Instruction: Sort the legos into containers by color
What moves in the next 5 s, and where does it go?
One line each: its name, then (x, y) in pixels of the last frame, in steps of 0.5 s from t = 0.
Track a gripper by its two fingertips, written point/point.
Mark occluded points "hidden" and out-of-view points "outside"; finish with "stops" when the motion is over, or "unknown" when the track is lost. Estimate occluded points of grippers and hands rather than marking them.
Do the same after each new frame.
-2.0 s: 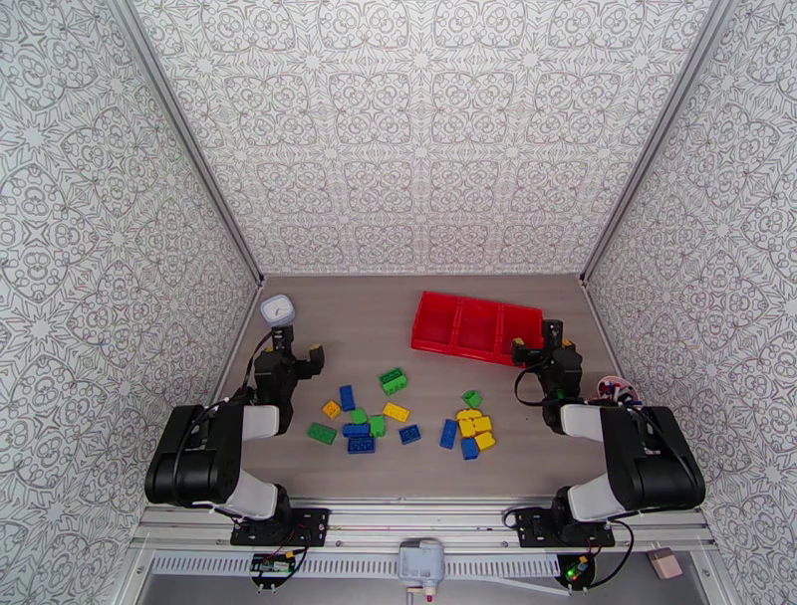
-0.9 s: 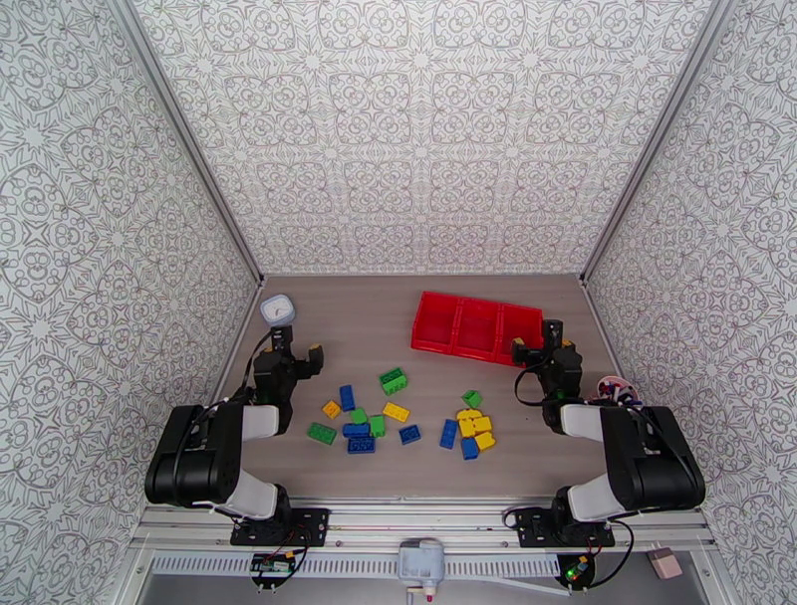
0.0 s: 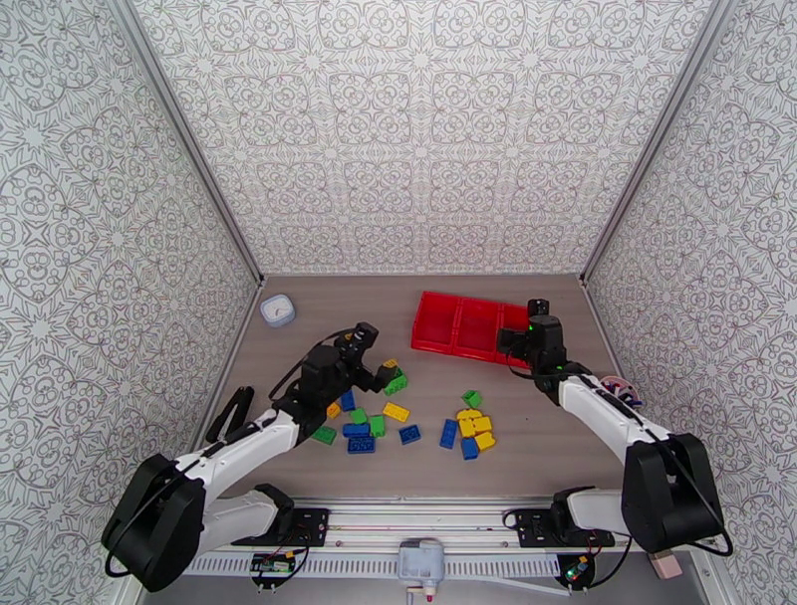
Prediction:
red three-compartment bin: (477, 329) (477, 329) (471, 327) (444, 322) (432, 320) stops
left gripper: (350, 336)/(395, 362) (396, 356)/(432, 392) (396, 356)/(432, 392) (392, 356)/(429, 391) (394, 363)/(428, 400) (400, 375)/(428, 415) (401, 379)/(428, 420) (401, 380)/(428, 421) (401, 379)/(428, 420) (400, 373)/(429, 413) (385, 371)/(416, 402)
right gripper: (501, 335)/(543, 337) (476, 344)/(497, 347) (477, 342)/(486, 345) (453, 335)/(462, 337) (448, 350)/(463, 344) (455, 379)/(482, 360) (460, 397)/(487, 379) (465, 403)/(482, 392) (461, 385)/(476, 377) (458, 343)/(473, 337) (457, 324)/(476, 316)

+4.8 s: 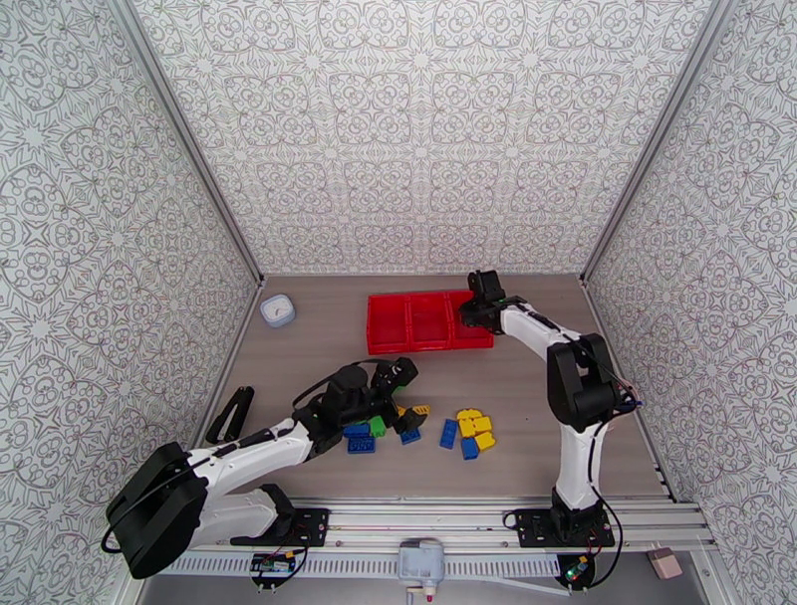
long blue lego: hidden hidden (347, 397) (348, 398) (351, 397) (352, 395) hidden hidden (389, 332) stops
left gripper: (398, 371)/(428, 410) (365, 371)/(397, 391) (338, 376)/(370, 379) (338, 392)/(363, 392) (343, 396)/(359, 395) (354, 372)/(370, 372) (373, 333)/(388, 333) (375, 320)/(395, 321) (350, 319)/(383, 321) (318, 326)/(357, 327) (311, 334)/(352, 333)
right gripper: (463, 320)/(477, 316) (449, 329)/(475, 316) (436, 337)/(472, 316) (432, 341)/(470, 319) (431, 342)/(470, 319) (434, 345)/(472, 323) (436, 346)/(475, 325) (441, 346)/(480, 328) (430, 371)/(464, 348) (400, 412)/(420, 385) (392, 413)/(407, 392)

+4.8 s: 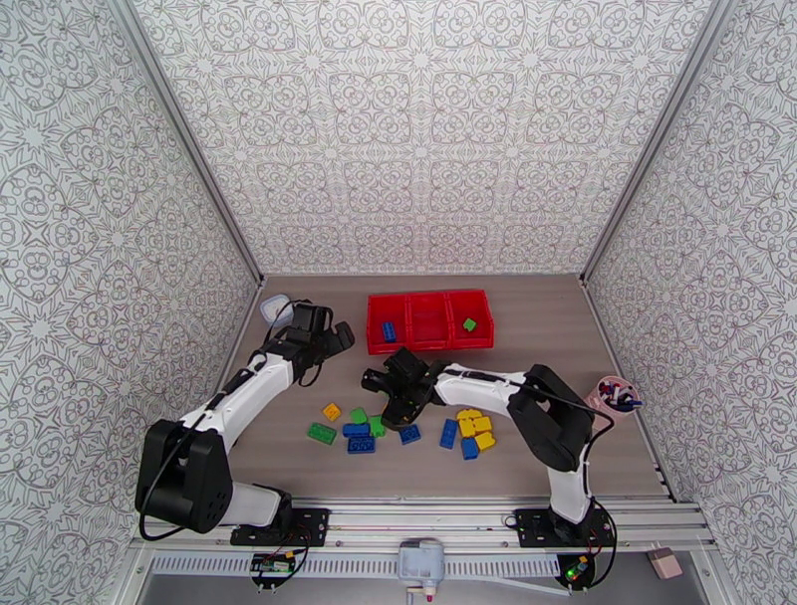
long yellow lego: hidden hidden hidden (418, 350) (430, 316) (430, 327) stops
left gripper: (309, 332)/(349, 331) (315, 336)/(357, 337) (320, 339)/(364, 342) (326, 342)/(372, 347) (352, 339)/(397, 363) (348, 341)/(393, 365) (328, 362)/(369, 370) (321, 387)/(350, 393) (323, 407)/(347, 408) (332, 404)/(347, 402) (361, 364)/(376, 364)
right gripper: (389, 422)/(405, 400) (397, 400)/(411, 381) (406, 378)/(418, 363) (415, 356)/(425, 345) (422, 322)/(433, 312) (417, 319)/(445, 307) (414, 326)/(451, 307) (415, 336)/(450, 312) (415, 336)/(450, 312) (417, 336)/(453, 313) (430, 337)/(468, 318)

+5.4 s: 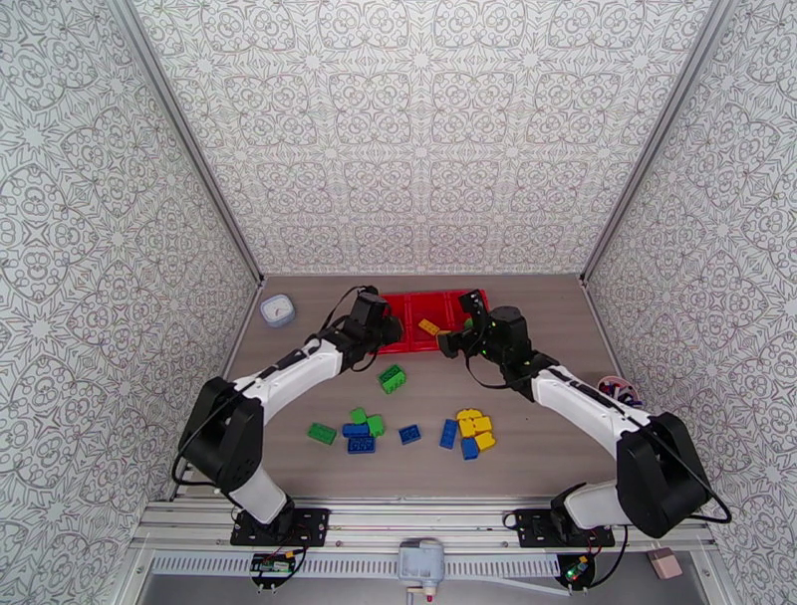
left gripper: (384, 332)/(398, 334) (409, 310)/(425, 312) (403, 310)/(433, 317) (392, 321)/(430, 338) (393, 337)/(427, 362) (393, 353)/(424, 386) (393, 366)/(421, 405) (389, 366)/(418, 405) (377, 363)/(410, 398) (370, 360)/(404, 395) (362, 359)/(397, 394)
right gripper: (440, 337)/(479, 321) (449, 339)/(492, 325) (453, 344)/(497, 334) (462, 371)/(500, 366) (460, 387)/(493, 382) (458, 404)/(485, 399) (456, 414)/(478, 409) (450, 398)/(471, 394) (433, 351)/(454, 347) (422, 318)/(444, 313) (415, 323)/(445, 315)

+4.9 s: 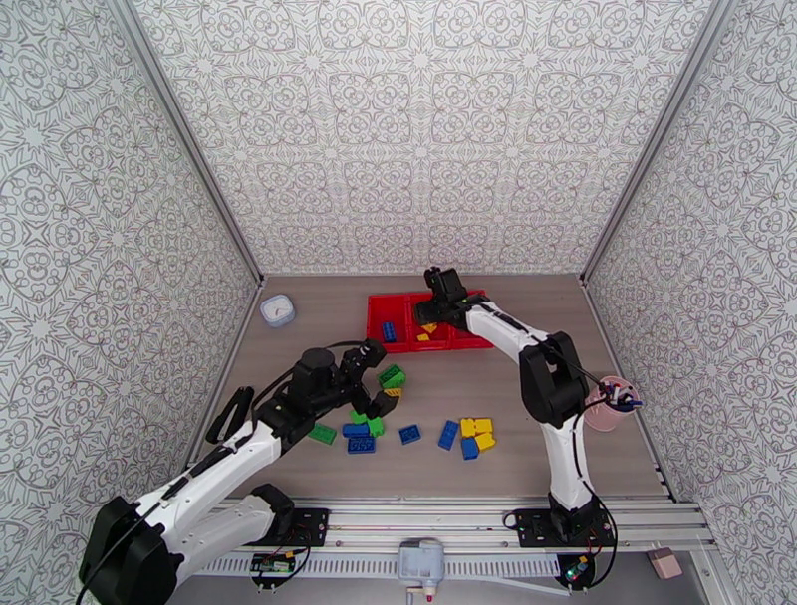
long light green lego: (395, 383) (395, 383) (395, 383) hidden hidden hidden hidden hidden (468, 311) stops
left gripper: (365, 357)/(400, 392) (351, 364)/(385, 401) (342, 369)/(376, 408) (342, 371)/(376, 410) (342, 372)/(376, 411) (357, 362)/(392, 398) (390, 355)/(422, 387) (391, 354)/(425, 385) (370, 342)/(407, 367) (376, 354)/(402, 372) (381, 363)/(400, 378)
right gripper: (418, 315)/(448, 309) (401, 355)/(430, 340) (390, 381)/(416, 363) (387, 388)/(408, 373) (386, 391)/(405, 377) (411, 362)/(431, 354) (458, 324)/(481, 320) (458, 306)/(482, 304) (457, 305)/(494, 302) (453, 334)/(489, 312) (455, 338)/(492, 315)

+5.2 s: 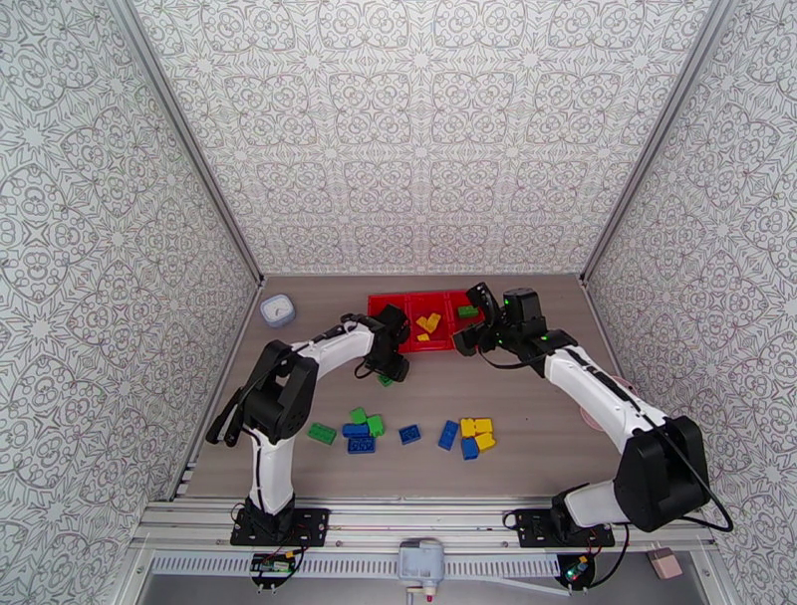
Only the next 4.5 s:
long dark green lego: (390, 375) (391, 373) hidden hidden (464, 306) (465, 320) stops
left gripper: (382, 367)/(398, 380) (385, 367)/(399, 378) (406, 344)/(419, 353) (438, 316)/(450, 324) (455, 301)/(473, 310) (444, 298)/(473, 313) (412, 309)/(449, 324) (354, 338)/(392, 343) (318, 339)/(358, 341) (315, 341)/(356, 342)
right gripper: (456, 340)/(493, 316) (458, 341)/(496, 318) (464, 343)/(504, 322) (470, 345)/(512, 326) (474, 347)/(518, 329) (471, 355)/(512, 334) (452, 373)/(485, 343) (411, 415)/(424, 371) (392, 441)/(379, 391) (385, 442)/(376, 405)

